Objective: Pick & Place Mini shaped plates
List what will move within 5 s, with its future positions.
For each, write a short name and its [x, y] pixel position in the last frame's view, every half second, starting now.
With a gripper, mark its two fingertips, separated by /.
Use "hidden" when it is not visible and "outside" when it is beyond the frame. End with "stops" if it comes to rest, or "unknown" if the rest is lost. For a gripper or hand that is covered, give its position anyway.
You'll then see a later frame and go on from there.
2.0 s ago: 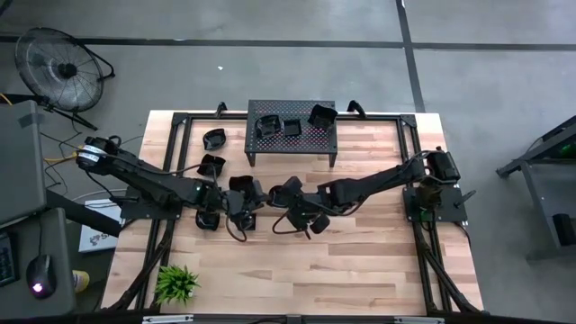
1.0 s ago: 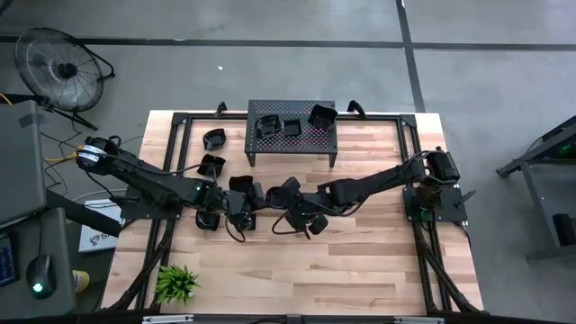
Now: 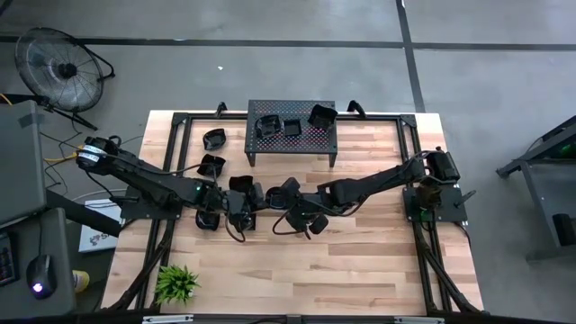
black curved mini dish: [277, 197] [277, 194] [276, 191] [275, 179] [274, 165] [272, 148] [269, 126] stops
robot's left gripper: [268, 206]/[267, 207] [268, 206]/[268, 207] [267, 204]/[267, 204] [267, 194]/[267, 194] [267, 178]/[267, 178] [265, 160]/[265, 160] [261, 140]/[261, 140] [255, 132]/[255, 132] stops
robot's right gripper: [289, 208]/[289, 208] [289, 211]/[287, 208] [285, 204]/[280, 194] [292, 187]/[292, 176] [301, 198]/[303, 187] [301, 203]/[303, 193] [298, 206]/[300, 198] [295, 207]/[297, 199] [292, 207]/[294, 199] stops

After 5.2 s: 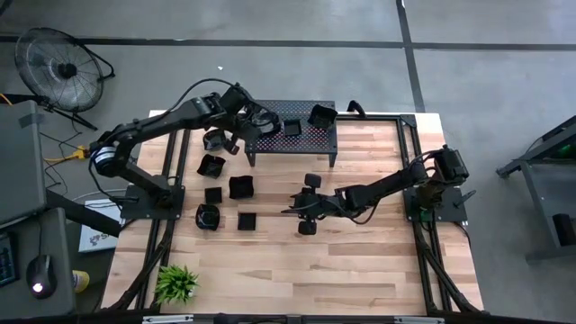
robot's left gripper: [259, 133]/[259, 133] [259, 132]/[259, 132] [260, 131]/[259, 134] [260, 130]/[258, 134] [256, 125]/[254, 129] [247, 142]/[245, 146] [246, 167]/[243, 171] [237, 185]/[234, 188] [236, 195]/[233, 198] stops

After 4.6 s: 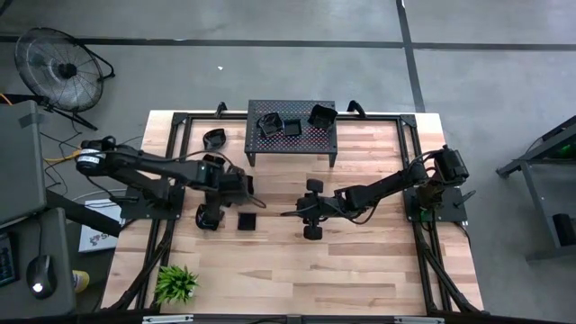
robot's left gripper: [238, 195]/[236, 199] [238, 197]/[236, 201] [236, 196]/[234, 200] [233, 192]/[230, 202] [230, 183]/[233, 192] [228, 182]/[232, 189] [228, 184]/[233, 190] [229, 183]/[234, 189] [231, 184]/[235, 190] [235, 185]/[239, 191] [237, 186]/[241, 191]

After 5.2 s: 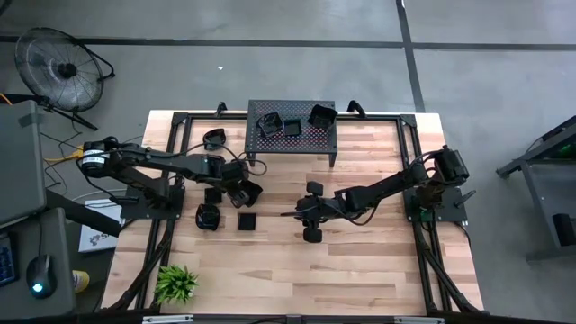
black flared square dish: [248, 193] [247, 195] [252, 194] [262, 192] [271, 189] [272, 189] [272, 189] [272, 189] [273, 190] stops
robot's left gripper: [238, 188]/[240, 190] [239, 189]/[239, 189] [244, 187]/[244, 187] [256, 183]/[256, 183] [264, 178]/[264, 178] [266, 178]/[266, 178] [266, 179]/[266, 179] [266, 179]/[266, 179] [266, 179]/[266, 179] [266, 178]/[266, 178] [270, 173]/[271, 182]
robot's right gripper: [295, 218]/[295, 210] [295, 218]/[295, 210] [295, 218]/[295, 210] [295, 230]/[294, 222] [286, 223]/[284, 215] [286, 213]/[284, 206] [283, 211]/[280, 204] [282, 202]/[278, 196] [278, 201]/[277, 198] [277, 203]/[277, 203] [280, 205]/[280, 205]

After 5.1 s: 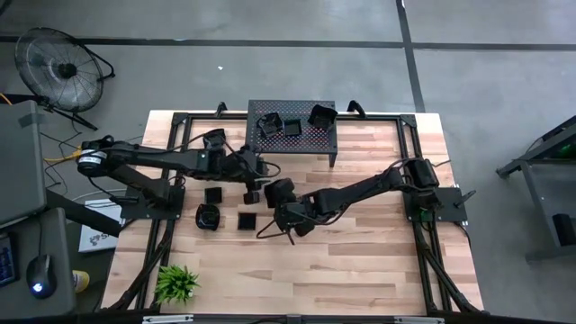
black flared square dish: [277, 193] [281, 188] [285, 183] [296, 170] [311, 142] [325, 124] [333, 117] [329, 114] [325, 114] stops
robot's left gripper: [269, 170]/[270, 180] [255, 167]/[256, 177] [244, 168]/[246, 178] [241, 172]/[243, 181] [241, 174]/[243, 184] stops
robot's right gripper: [282, 204]/[282, 204] [285, 200]/[285, 200] [287, 199]/[287, 199] [298, 184]/[298, 184] [316, 157]/[316, 157] [320, 137]/[320, 137] [332, 132]/[332, 132] [324, 126]/[324, 126] [321, 124]/[321, 124] stops

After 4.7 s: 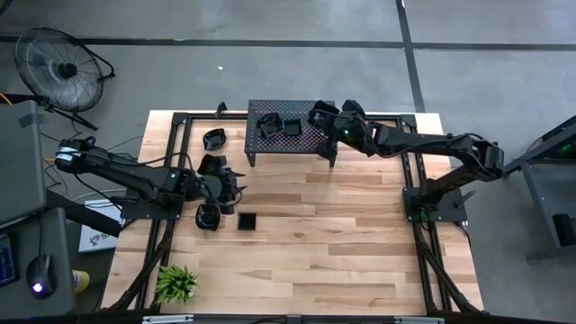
robot's left gripper: [245, 176]/[247, 185] [245, 176]/[247, 185] [245, 176]/[247, 185] [245, 176]/[247, 186] [246, 182]/[247, 192] [249, 201]/[247, 210] [247, 211]/[244, 221] [245, 222]/[242, 232] [248, 224]/[245, 233] stops
robot's right gripper: [321, 122]/[321, 122] [321, 122]/[321, 122] [317, 124]/[317, 124] [316, 126]/[318, 122] [314, 134]/[319, 125] [313, 165]/[316, 156] [311, 186]/[313, 177] [312, 189]/[313, 180] [314, 200]/[315, 192] [318, 211]/[320, 202] [319, 210]/[320, 202]

